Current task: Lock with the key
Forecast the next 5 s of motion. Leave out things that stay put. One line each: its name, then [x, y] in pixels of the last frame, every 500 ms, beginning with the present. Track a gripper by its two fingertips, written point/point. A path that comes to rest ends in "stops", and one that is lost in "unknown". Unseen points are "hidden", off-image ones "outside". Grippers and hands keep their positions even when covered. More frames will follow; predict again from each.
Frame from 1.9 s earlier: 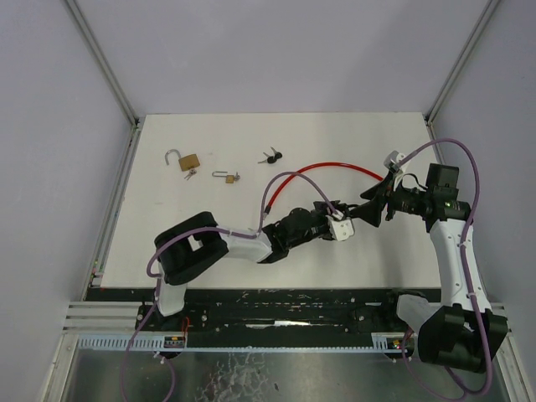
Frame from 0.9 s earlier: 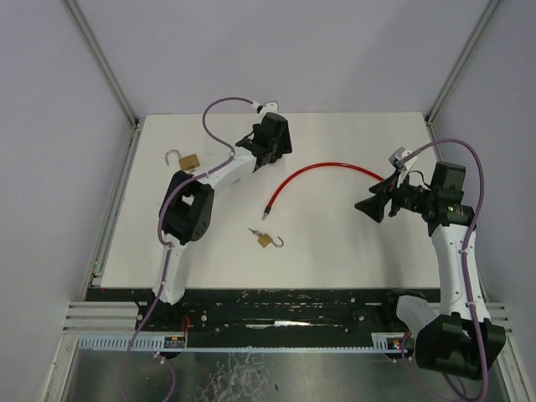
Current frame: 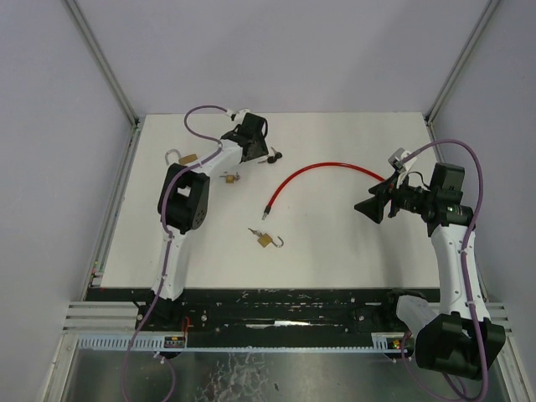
black padlock: [261, 134] [261, 143] [260, 151] [260, 159] [260, 160] [260, 160] [260, 160] [260, 160] [260, 160] [260, 160] hidden
robot's left gripper: [246, 156]/[260, 152] [247, 163]/[260, 157] [250, 163]/[263, 158] [252, 164]/[264, 158] [251, 163]/[267, 155] [250, 161]/[267, 152] [240, 152]/[261, 141] [230, 144]/[249, 132] [237, 143]/[254, 132] [269, 135]/[291, 144] [292, 152]/[302, 164]

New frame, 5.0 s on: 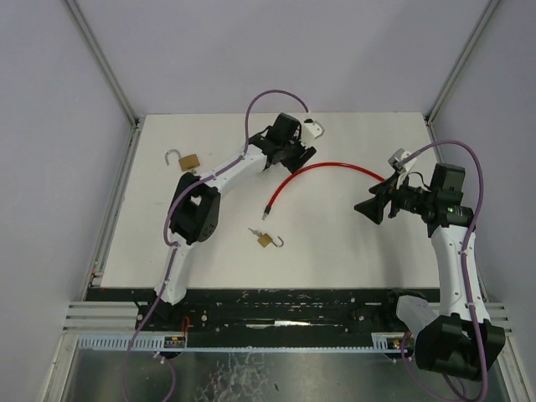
red cable lock: [328, 179] [328, 179] [328, 179] [328, 179] [327, 179] [324, 181] [327, 171] [330, 168] stops
robot's left gripper: [292, 154]/[301, 165] [289, 177]/[293, 184] [288, 180]/[290, 185] [287, 180]/[290, 184] [285, 181]/[287, 183] [285, 181]/[285, 182] [280, 163]/[280, 163] [284, 160]/[284, 161] [282, 156]/[282, 157] stops
robot's right gripper: [355, 206]/[368, 191] [355, 206]/[368, 191] [355, 206]/[368, 191] [355, 206]/[368, 191] [355, 206]/[368, 191] [355, 206]/[368, 191] [355, 206]/[368, 191] [356, 202]/[370, 185] [361, 181]/[376, 159] [361, 174]/[376, 160] [363, 177]/[369, 172]

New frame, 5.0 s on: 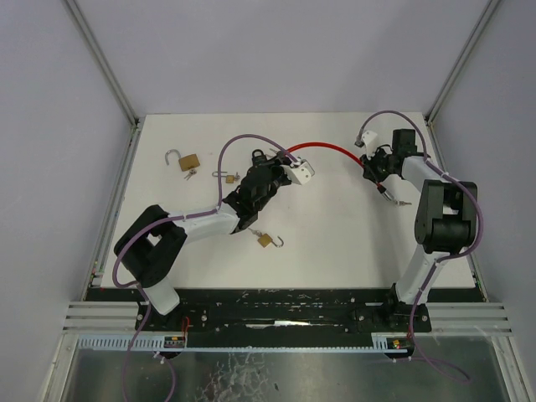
red cable lock: [332, 165] [333, 152] [333, 155] [348, 139] [363, 149] [364, 160] [355, 165] [339, 146] [329, 130] [339, 130] [348, 128]
robot's left gripper: [286, 156]/[286, 157] [284, 153]/[284, 153] [279, 147]/[287, 155] [270, 138]/[292, 155] [296, 110]/[320, 145] [345, 140]/[353, 164] [352, 156]/[352, 158] [328, 139]/[329, 140] [311, 118]/[312, 119] [323, 122]/[323, 123] [339, 128]/[340, 129]
robot's right gripper: [364, 176]/[367, 173] [371, 162]/[373, 160] [370, 158]/[372, 156] [383, 138]/[385, 135] [404, 133]/[407, 130] [401, 144]/[403, 140] [394, 149]/[396, 144] [373, 166]/[394, 132] [351, 201]/[364, 170] [330, 207]/[332, 177] [318, 220]/[319, 188]

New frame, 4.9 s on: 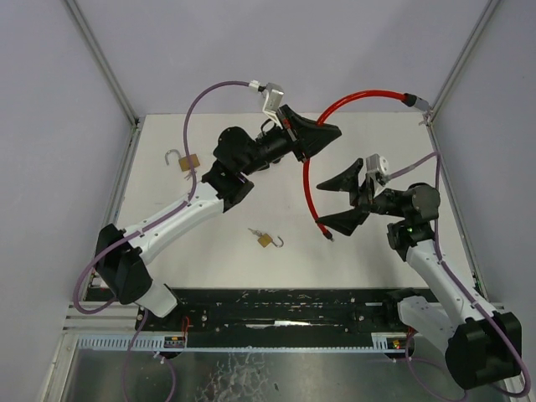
red cable lock: [351, 134] [329, 89] [302, 112] [293, 159] [296, 168] [302, 176] [305, 166] [322, 165] [358, 163] [367, 168] [363, 172]
robot's left gripper: [339, 128]/[339, 129] [307, 81]/[307, 81] [271, 94]/[271, 94] [285, 146]/[284, 147] [289, 145]/[288, 147] [291, 155]/[290, 157] [293, 147]/[292, 148] [295, 140]/[293, 157] [309, 129]/[308, 165] [357, 152]/[357, 175] [366, 169]/[366, 176]
robot's right gripper: [316, 219]/[316, 188] [354, 194]/[373, 151] [407, 155]/[450, 116] [379, 115]/[409, 82] [349, 195]/[354, 156] [339, 178]/[352, 139] [330, 179]/[338, 155] [344, 166]/[345, 165] [386, 150]/[387, 147] [387, 162]/[386, 160] [373, 163]/[372, 161]

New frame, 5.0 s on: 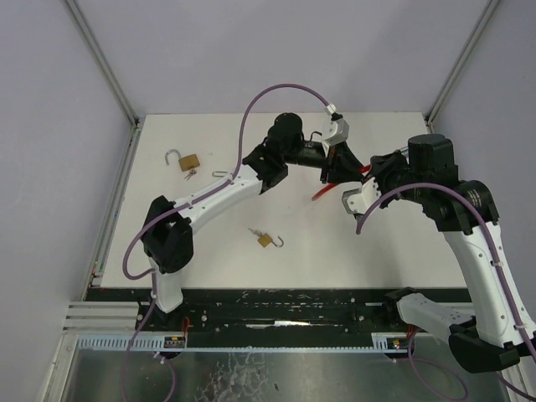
red cable lock: [363, 173] [354, 169] [324, 165] [313, 162] [329, 154] [339, 150] [347, 156] [353, 167] [350, 174] [348, 174] [342, 177]
robot's left gripper: [367, 170]/[366, 176] [359, 183]/[359, 184] [321, 169]/[321, 170] [308, 167]/[307, 168] [327, 164]/[327, 165] [333, 150]/[333, 151] [346, 162]/[345, 163] [349, 175]/[348, 176] [344, 184]/[344, 185] [333, 171]/[333, 173] [323, 155]/[323, 156]
robot's right gripper: [373, 163]/[372, 161] [371, 178]/[364, 151] [368, 179]/[397, 149] [365, 170]/[379, 173] [343, 176]/[354, 186] [334, 175]/[339, 193] [325, 178]/[324, 200] [319, 180]/[316, 201] [325, 174]/[324, 184] [339, 165]/[339, 167] [350, 171]/[352, 170]

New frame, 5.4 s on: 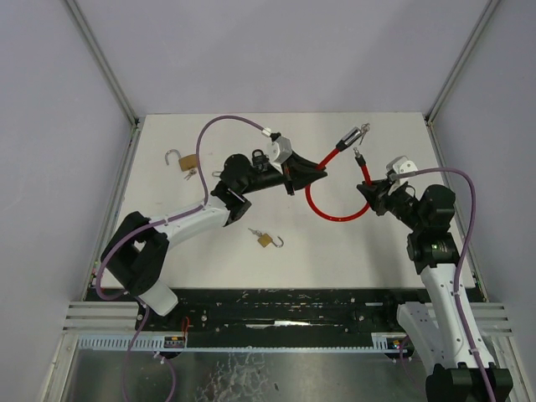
red cable lock: [338, 179] [338, 183] [338, 186] [341, 189] [342, 189] [341, 189] [340, 188] [340, 186] stops
robot's left gripper: [327, 169]/[327, 170] [325, 174]/[326, 175] [324, 178]/[324, 179] [322, 185]/[322, 186] [319, 182]/[319, 183] [315, 177]/[315, 178] [314, 175]/[314, 176] [313, 173]/[313, 174] [312, 175]/[313, 176] [311, 172]/[312, 173] [316, 176]/[316, 177]
robot's right gripper: [357, 185]/[360, 183] [358, 190]/[361, 188] [359, 193]/[362, 191] [359, 199]/[362, 196] [360, 201]/[362, 198] [357, 203]/[360, 200] [358, 200]/[360, 198] [353, 205]/[355, 202] [356, 200]/[358, 198] stops

